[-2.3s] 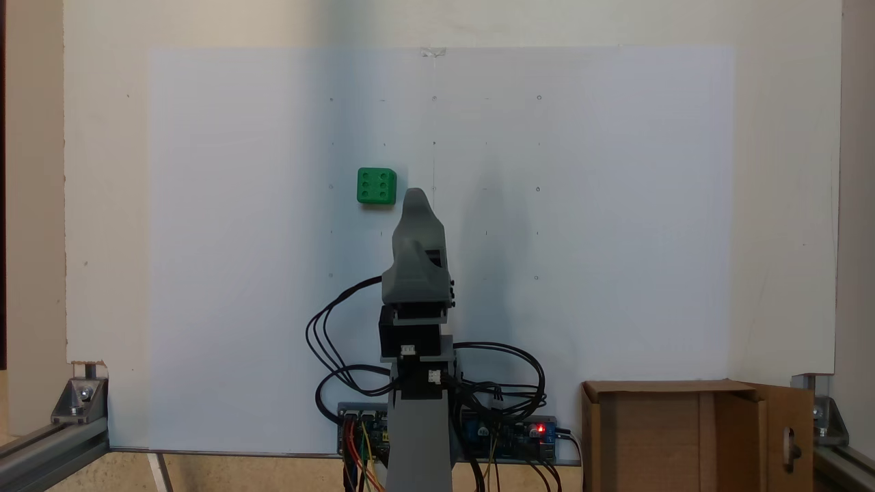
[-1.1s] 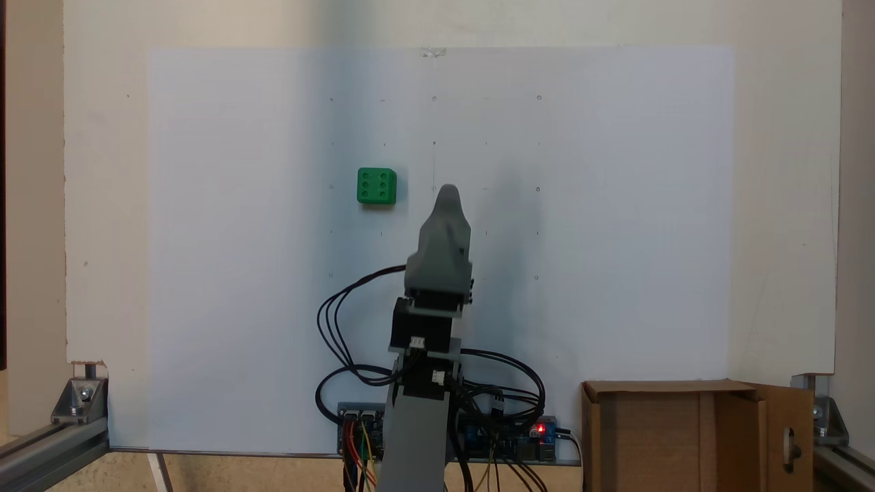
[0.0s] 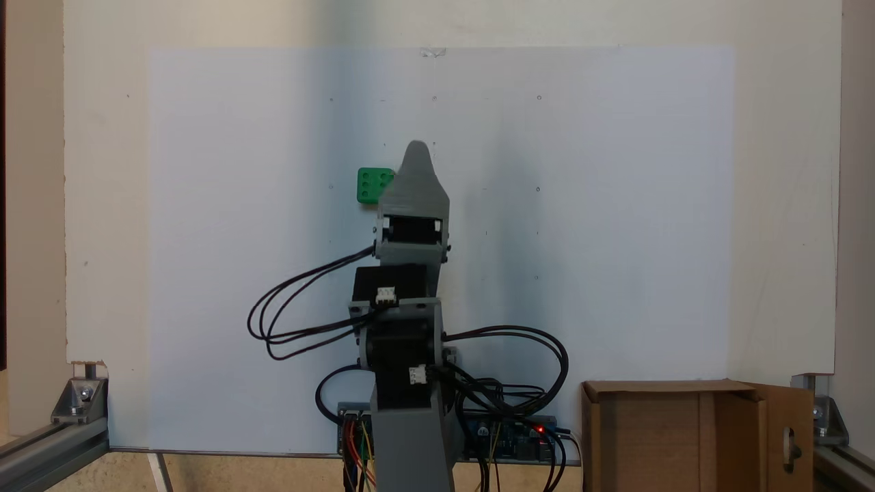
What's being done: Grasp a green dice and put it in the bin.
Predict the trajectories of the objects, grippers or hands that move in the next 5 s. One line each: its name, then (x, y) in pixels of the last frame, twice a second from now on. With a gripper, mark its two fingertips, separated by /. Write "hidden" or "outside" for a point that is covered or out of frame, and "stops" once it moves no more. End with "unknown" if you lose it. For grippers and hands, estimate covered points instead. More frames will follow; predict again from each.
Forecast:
gripper: (414, 137)/(406, 191) (386, 211)/(382, 270) (380, 201)/(377, 259) (384, 197)/(379, 253) (379, 181)/(374, 237) (379, 163)/(374, 217) (394, 158)/(378, 210) (390, 159)/(376, 211) (389, 159)/(376, 208) (384, 164)/(373, 207) (386, 168)/(376, 209)

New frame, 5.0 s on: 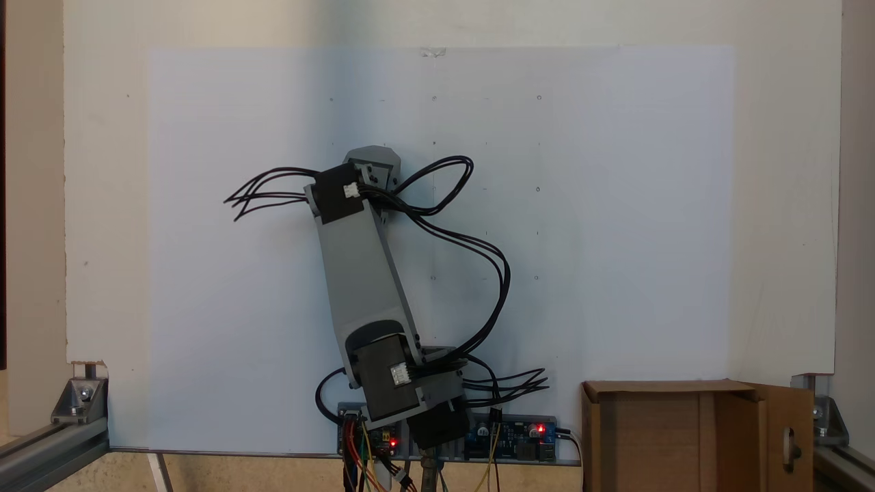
green dice: hidden hidden hidden hidden hidden hidden hidden (678, 470) (644, 459) stops
gripper: (386, 168)/(376, 209) (388, 171)/(378, 208) (388, 182)/(381, 207) (415, 189)/(402, 216) (438, 197)/(422, 224) (610, 266)/(579, 280) (730, 476)/(691, 467) outside/(690, 482) (772, 465)/(697, 456) (711, 213)/(651, 260) (450, 107)/(444, 174)

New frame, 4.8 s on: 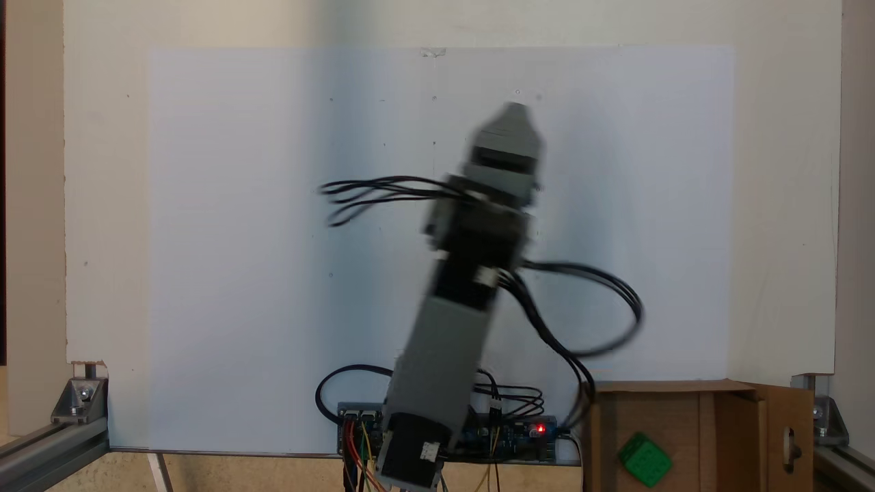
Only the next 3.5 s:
gripper: (506, 111)/(489, 177) (432, 128)/(430, 191) (436, 114)/(434, 167) (449, 97)/(447, 137) (449, 125)/(447, 156) (446, 164)/(445, 185) (441, 190)/(442, 199) (422, 200)/(426, 198)

